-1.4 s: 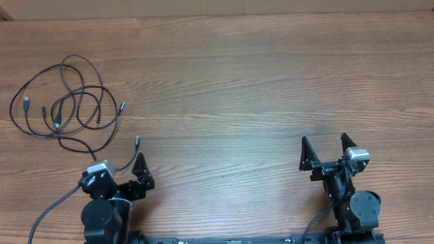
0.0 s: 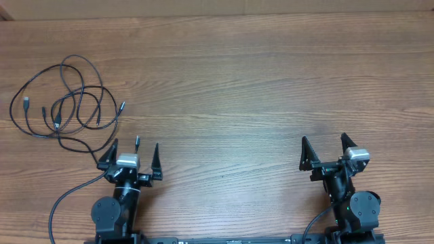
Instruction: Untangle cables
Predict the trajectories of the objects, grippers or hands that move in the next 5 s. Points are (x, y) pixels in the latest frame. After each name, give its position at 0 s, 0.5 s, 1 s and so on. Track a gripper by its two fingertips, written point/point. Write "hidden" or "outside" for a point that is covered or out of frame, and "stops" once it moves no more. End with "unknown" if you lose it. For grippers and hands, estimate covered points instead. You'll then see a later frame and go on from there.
robot's left gripper: (120, 141)/(156, 145) (120, 141)/(157, 145) (121, 141)/(155, 145) (138, 143)/(139, 143) (127, 142)/(150, 144) (119, 141)/(155, 144) stops

